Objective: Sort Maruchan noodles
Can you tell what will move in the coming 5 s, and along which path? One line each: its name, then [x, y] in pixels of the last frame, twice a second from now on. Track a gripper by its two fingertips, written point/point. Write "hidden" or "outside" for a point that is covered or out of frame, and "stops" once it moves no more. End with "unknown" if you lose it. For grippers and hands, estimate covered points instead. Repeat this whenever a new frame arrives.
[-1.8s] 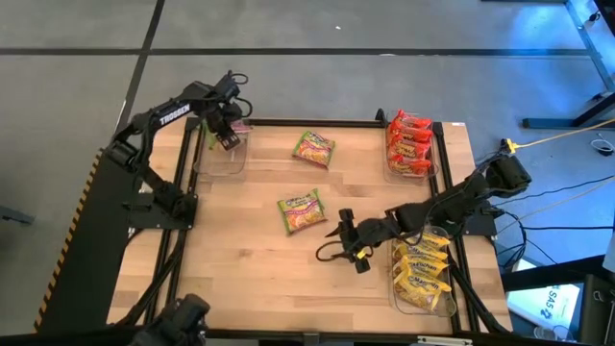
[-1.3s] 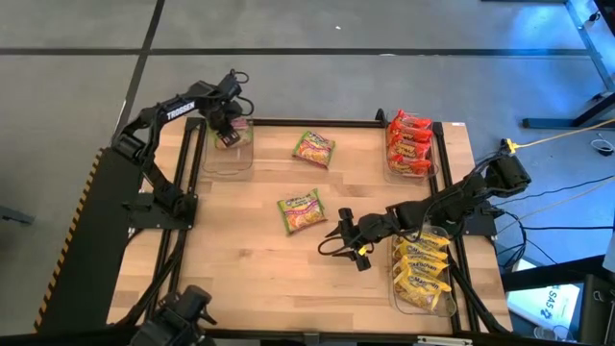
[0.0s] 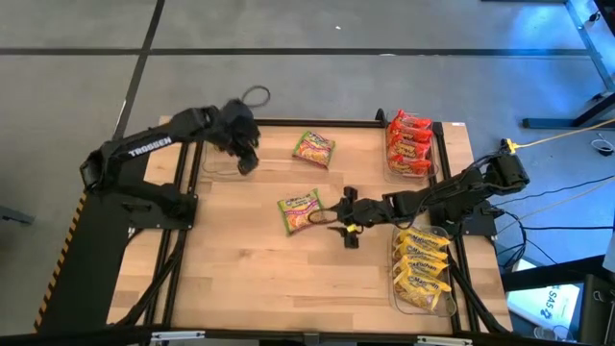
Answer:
green Maruchan noodle packet: [302, 211] [302, 211] [302, 211] [303, 211] [303, 210] [303, 211] [303, 212] [303, 214] [293, 197] [275, 167] [253, 146]
robot's left gripper: [252, 149]/[257, 159] [284, 177]/[288, 187] [294, 185]/[296, 195] [297, 186]/[299, 196] [299, 183]/[303, 191] [298, 201]/[301, 205] [298, 206]/[300, 211] [301, 213]/[301, 214] [293, 202]/[293, 202] [272, 172]/[272, 172] [246, 144]/[246, 144]

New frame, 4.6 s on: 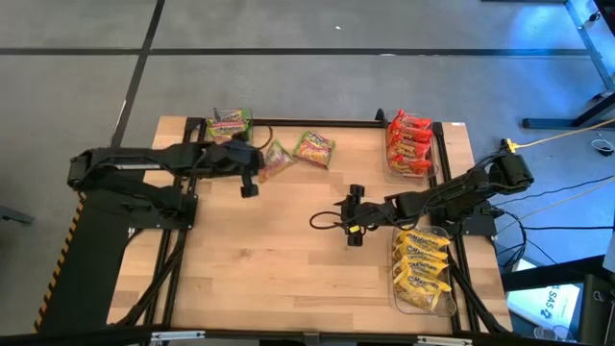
green Maruchan noodle packet: [272, 161] [248, 142] [233, 134] [229, 142] [227, 148] [227, 151] stops
green Maruchan noodle packet: [313, 149] [313, 149] [313, 149] [313, 149] [313, 149] [313, 149] [313, 149] [313, 149] [314, 154] [315, 162] [315, 168]
robot's left gripper: [267, 165]/[267, 165] [240, 140]/[240, 140] [226, 142]/[226, 142] [232, 150]/[232, 150] [228, 146]/[228, 151] [235, 134]/[237, 140] [282, 143]/[285, 148] [308, 150]/[311, 155] [312, 155]/[315, 160] [312, 176]/[314, 181] [313, 173]/[314, 179]

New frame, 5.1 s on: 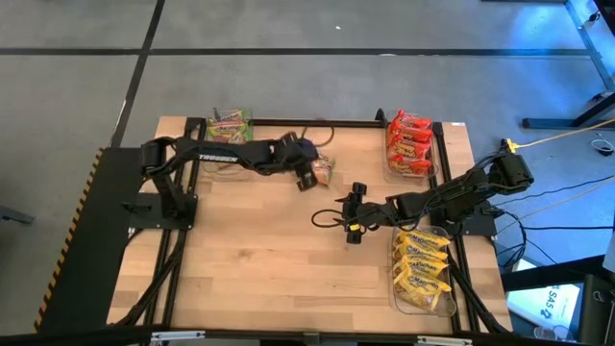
green Maruchan noodle packet: [315, 168] [313, 185] [311, 203] [308, 220] [308, 220] [308, 220] [308, 219] [309, 219] [309, 219] [308, 217] [307, 223]
robot's left gripper: [310, 161]/[312, 166] [312, 167]/[314, 172] [315, 203]/[316, 209] [304, 220]/[304, 226] [298, 232]/[298, 239] [295, 232]/[295, 238] [295, 230]/[296, 236] [296, 230]/[297, 236] [297, 226]/[298, 232] [291, 220]/[292, 231] [294, 199]/[299, 215]
robot's right gripper: [333, 218]/[335, 202] [333, 218]/[336, 202] [333, 216]/[336, 201] [330, 210]/[334, 196] [319, 210]/[324, 197] [317, 215]/[323, 203] [317, 219]/[321, 207] [314, 222]/[318, 211] [315, 217]/[316, 212] stops

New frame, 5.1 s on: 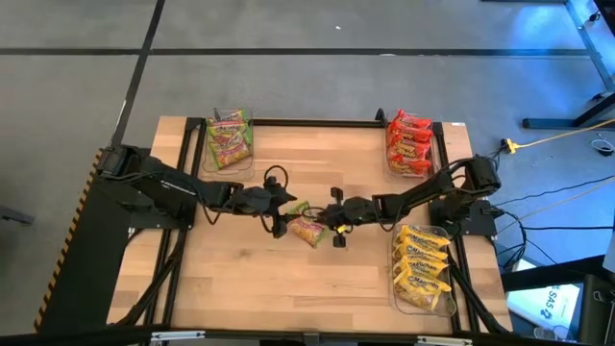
green Maruchan noodle packet: [307, 224] [307, 225] [306, 226] [305, 228] [302, 228] [298, 226] [285, 212] [257, 172] [233, 141] [232, 144] [232, 147]
robot's left gripper: [297, 200]/[301, 215] [311, 195]/[311, 211] [312, 205]/[309, 219] [308, 213]/[306, 224] [305, 219]/[305, 222] [300, 220]/[300, 221] [291, 208]/[291, 208] [258, 172]/[258, 172] [223, 141]/[223, 141] [234, 155]/[234, 155] [235, 159]/[236, 162]
robot's right gripper: [314, 219]/[314, 216] [313, 219]/[313, 216] [313, 219]/[313, 216] [313, 219]/[313, 216] [312, 218]/[313, 215] [320, 209]/[322, 202] [325, 213]/[328, 196] stops

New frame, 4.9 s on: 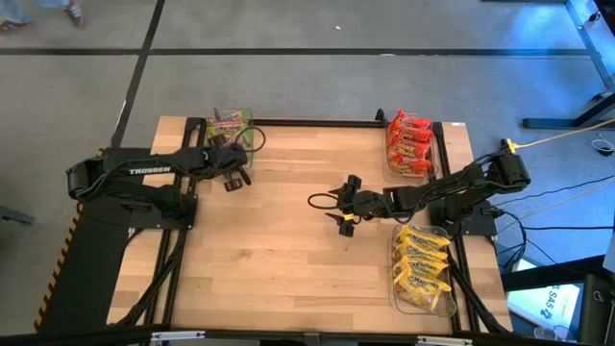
green Maruchan noodle packet: [232, 146] [233, 153] [234, 161] stops
robot's left gripper: [235, 159]/[236, 161] [236, 154]/[239, 160] [273, 173]/[274, 179] [276, 183]/[276, 184] [263, 186]/[263, 186] [251, 186]/[251, 186] [247, 187]/[247, 187] stops
robot's right gripper: [325, 212]/[329, 194] [325, 212]/[329, 194] [332, 203]/[335, 187] [349, 187]/[350, 181] [363, 183]/[363, 183] [374, 181]/[374, 181] [382, 184]/[382, 183] [387, 181]/[387, 181] stops

